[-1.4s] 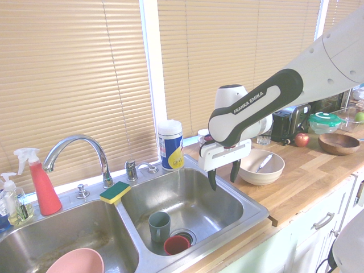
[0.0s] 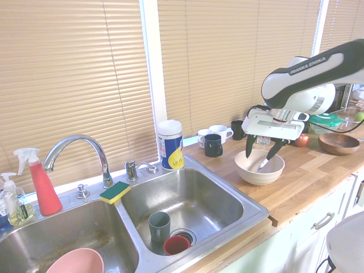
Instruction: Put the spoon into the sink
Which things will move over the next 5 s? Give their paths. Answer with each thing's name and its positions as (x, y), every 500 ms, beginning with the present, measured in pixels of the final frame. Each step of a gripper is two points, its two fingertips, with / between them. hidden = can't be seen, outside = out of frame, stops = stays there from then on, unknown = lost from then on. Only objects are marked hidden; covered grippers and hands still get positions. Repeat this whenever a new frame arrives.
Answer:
metal spoon with white handle: (262, 165) (262, 165) (262, 165) (262, 165) (263, 164) (261, 165) (258, 164) (259, 157) (253, 152) (224, 162) (200, 185)
robot gripper: (247, 158)/(267, 160) (239, 156)/(260, 160) (245, 162)/(266, 166) (254, 164)/(275, 168) (255, 165)/(272, 169) (255, 164)/(266, 167) (255, 164)/(261, 166) (258, 156)/(262, 157) (253, 150)/(258, 151) (224, 156)/(228, 157) (198, 175)/(202, 175)

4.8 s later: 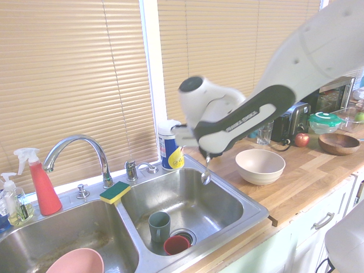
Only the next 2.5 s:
metal spoon with white handle: (207, 168) (194, 201) (191, 217) (192, 223) (194, 227) (193, 226)
robot gripper: (206, 159)/(210, 160) (192, 192)/(196, 191) (188, 210)/(192, 209) (190, 217)/(194, 215) (192, 221)/(196, 220) (191, 220)/(196, 219)

